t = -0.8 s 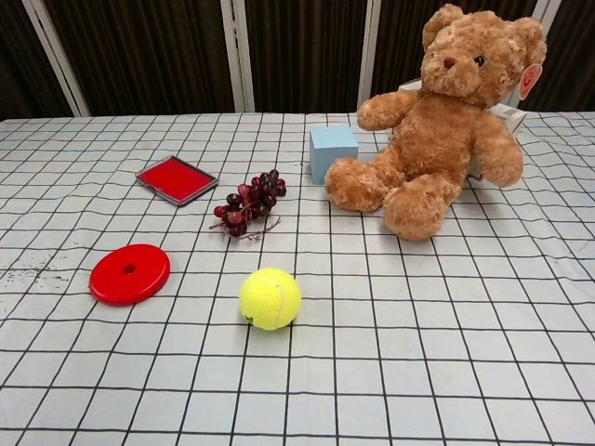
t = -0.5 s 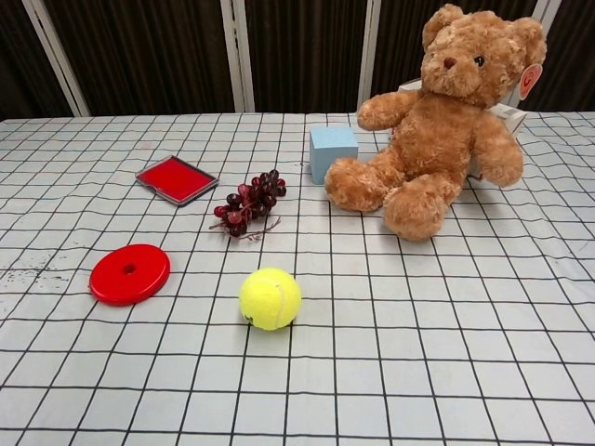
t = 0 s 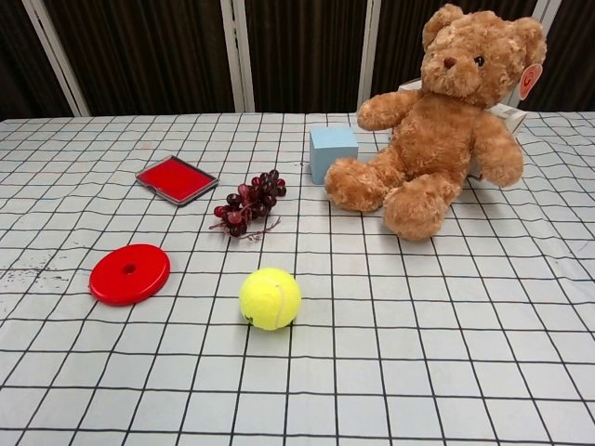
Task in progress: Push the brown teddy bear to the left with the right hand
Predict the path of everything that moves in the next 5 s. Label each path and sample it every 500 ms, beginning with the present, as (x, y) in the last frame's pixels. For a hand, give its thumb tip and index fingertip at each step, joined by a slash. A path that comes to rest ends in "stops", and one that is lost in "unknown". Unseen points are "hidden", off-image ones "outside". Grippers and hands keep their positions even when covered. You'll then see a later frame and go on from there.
black robot hand with orange thumb tip: outside outside (583, 171)/(590, 139) (528, 173)/(543, 145) (486, 164)/(508, 140) (489, 154)/(511, 135) (501, 164)/(523, 148) (482, 145)/(506, 126) (487, 159)/(511, 140) (485, 155)/(509, 135) (480, 149)/(504, 128)

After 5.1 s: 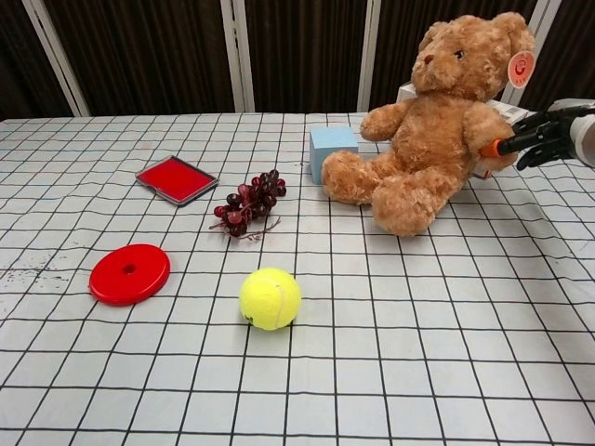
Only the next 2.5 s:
black robot hand with orange thumb tip: (481, 151)/(505, 130) (483, 168)/(509, 147) (475, 177)/(492, 146) outside outside outside

